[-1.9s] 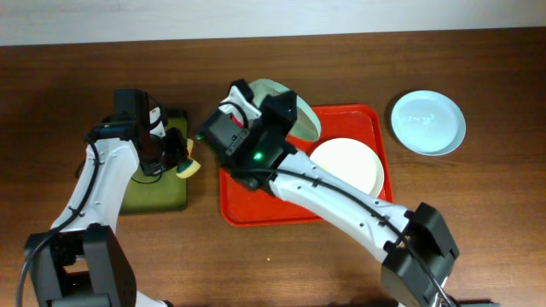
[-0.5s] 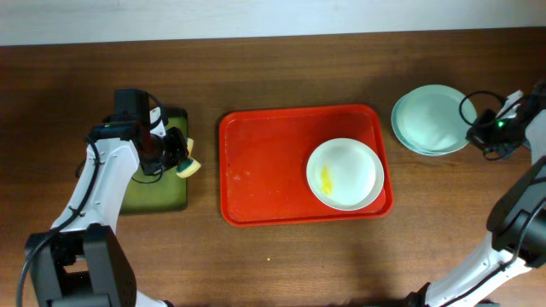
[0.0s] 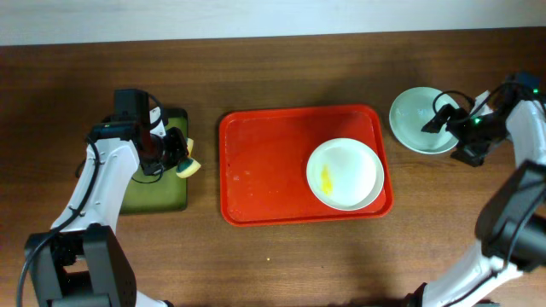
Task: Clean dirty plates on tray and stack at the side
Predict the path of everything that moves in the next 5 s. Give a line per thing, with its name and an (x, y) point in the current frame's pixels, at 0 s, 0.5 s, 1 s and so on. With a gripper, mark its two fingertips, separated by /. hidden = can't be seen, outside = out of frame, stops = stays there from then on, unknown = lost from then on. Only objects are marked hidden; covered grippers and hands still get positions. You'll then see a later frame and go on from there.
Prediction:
white plate: (346, 174) (346, 174) (343, 173) (309, 175) (294, 172) (286, 167) (287, 168) (293, 173) stops
yellow and green sponge: (188, 159) (188, 159) (188, 160) (196, 159) (254, 162) (290, 165) (289, 165) (296, 169) (277, 171) (296, 174) (277, 175)
robot's left gripper: (185, 156)/(185, 156) (185, 157)/(185, 157) (185, 157)/(185, 157) (196, 156)/(196, 156) (259, 156)/(259, 156) (289, 161)/(289, 161) (285, 158)/(285, 158) (294, 163)/(294, 163) (263, 165)/(263, 165) (299, 172)/(299, 172) (258, 172)/(258, 172)
robot's right gripper: (423, 129)/(450, 153) (364, 153)/(398, 160) (360, 171)/(380, 174) (338, 175)/(342, 175) (322, 171)/(323, 171) (319, 171)/(319, 171) (324, 174)/(324, 174) stops

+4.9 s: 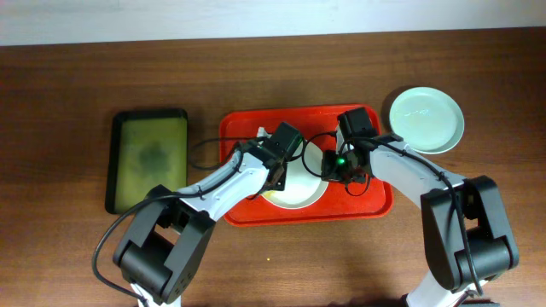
white plate: (292, 173) (292, 173) (292, 173) (292, 172) (292, 171) (292, 171) (292, 171) (292, 171) (292, 171) (291, 154) (289, 132)
yellow and green sponge: (273, 177) (293, 167) (280, 171) (291, 163) (293, 160) (283, 164) (279, 167) (276, 170) (274, 173) (234, 168) (185, 162)
robot's left gripper: (261, 176)/(261, 176) (297, 159)/(297, 159) (265, 166)/(265, 166) (281, 154)/(281, 154) (297, 152)/(297, 152) (264, 155)/(264, 155) (280, 177)/(280, 177) (284, 168)/(284, 168) (279, 176)/(279, 176) (257, 154)/(257, 154) (167, 137)/(167, 137)
robot's right gripper: (328, 175)/(328, 175) (327, 175)/(327, 175) (327, 175)/(327, 175) (327, 175)/(327, 175) (328, 175)/(328, 175) (327, 174)/(327, 174) (327, 174)/(328, 174) (328, 174)/(328, 174) (327, 174)/(328, 174) (325, 174)/(325, 174) (326, 122)/(326, 121)

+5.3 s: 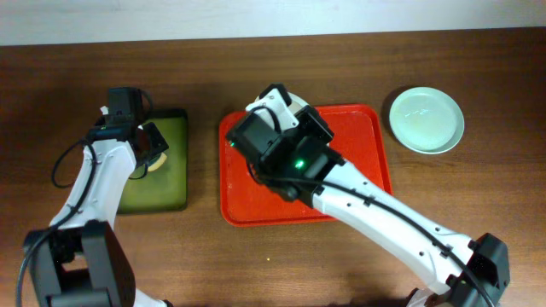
white plate: (288, 119) (306, 119) (310, 117) (318, 115) (357, 116) (395, 117) (426, 119) stops
robot's left gripper: (148, 150)/(148, 150) (145, 163)/(153, 159) (116, 154)/(154, 130) (120, 160)/(158, 137) stops
robot's right gripper: (316, 111)/(316, 111) (323, 104)/(323, 104) (312, 114)/(312, 114) (334, 119)/(334, 119) (429, 117)/(429, 117) (460, 129)/(460, 129) (442, 132)/(468, 159) (382, 152)/(424, 165) (343, 184)/(386, 183) (339, 180)/(378, 174) (364, 192)/(405, 181)

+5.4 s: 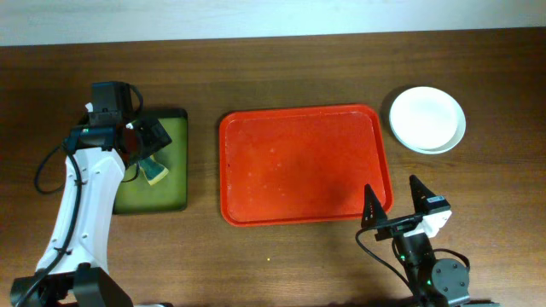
robot's left gripper: (121, 160)/(158, 137) (121, 160)/(158, 137) (121, 160)/(158, 137) (120, 169)/(158, 145) (113, 196)/(159, 183) (121, 190)/(171, 186) (133, 194)/(181, 194) (124, 198)/(171, 192) stops
robot's right gripper: (368, 184)/(410, 176) (376, 187)/(419, 183) stops

